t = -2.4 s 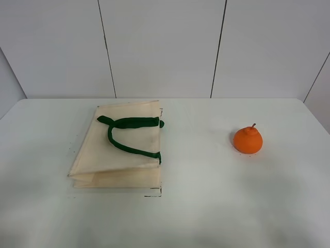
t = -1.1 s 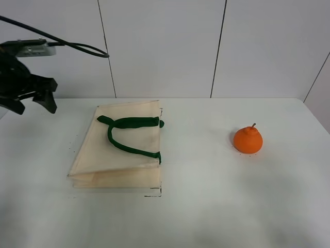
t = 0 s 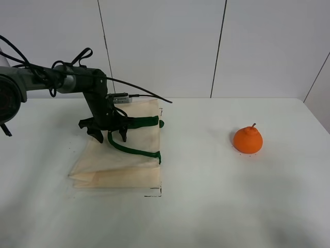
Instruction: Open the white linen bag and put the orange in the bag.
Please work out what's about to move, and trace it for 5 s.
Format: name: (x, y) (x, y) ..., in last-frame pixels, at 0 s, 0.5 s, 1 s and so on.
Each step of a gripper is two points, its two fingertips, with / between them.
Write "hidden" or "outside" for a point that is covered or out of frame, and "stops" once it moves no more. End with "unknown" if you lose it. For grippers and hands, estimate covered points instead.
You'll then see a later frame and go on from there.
white linen bag with green handles: (122, 147) (122, 147) (121, 142) (118, 131) (125, 125) (125, 125) (125, 125) (125, 125) (125, 125) (124, 126) (124, 128)
orange with stem: (248, 140) (248, 140) (248, 140) (248, 140) (248, 140) (247, 140) (247, 140) (246, 140) (232, 90) (176, 106) (128, 121)
left gripper: (102, 143)/(125, 142) (109, 140)/(117, 139) (101, 86)/(105, 87) (96, 39)/(101, 40) (93, 30)/(98, 30) stops
right gripper: outside outside outside outside outside outside outside (242, 143)/(256, 138) (229, 92)/(244, 87) (173, 107)/(188, 103) (126, 120)/(143, 116)

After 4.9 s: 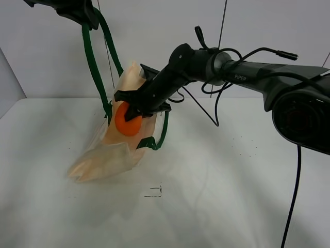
white linen bag with green handles: (123, 128) (128, 128) (129, 128) (130, 128) (130, 128) (130, 128) (130, 128) (130, 128) (132, 135) (134, 143) (134, 145)
orange with stem: (128, 119) (126, 135) (124, 138) (123, 138) (123, 138) (123, 138) (123, 138) (123, 138) hidden hidden hidden
left gripper: (91, 29)/(96, 29) (91, 29)/(96, 29) (92, 29)/(97, 30) (93, 29)/(98, 30) (93, 29)/(98, 30) (93, 29)/(98, 30) (93, 29)/(98, 30) (93, 29)/(98, 30) (104, 57)/(109, 58) (115, 92)/(131, 92) (104, 99)/(131, 100)
right gripper: (126, 120)/(141, 116) (124, 121)/(154, 120) (177, 112)/(209, 112) (237, 102)/(269, 102) (270, 141)/(300, 140) (301, 182)/(329, 181) outside outside outside outside outside

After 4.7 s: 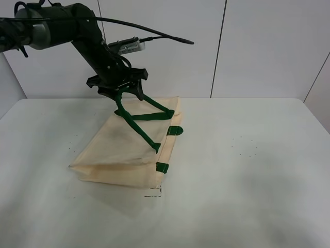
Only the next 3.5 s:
left gripper: (118, 101)/(142, 100) (89, 99)/(116, 100) (47, 108)/(75, 107) (37, 122)/(65, 118) (0, 159)/(23, 156) outside outside outside

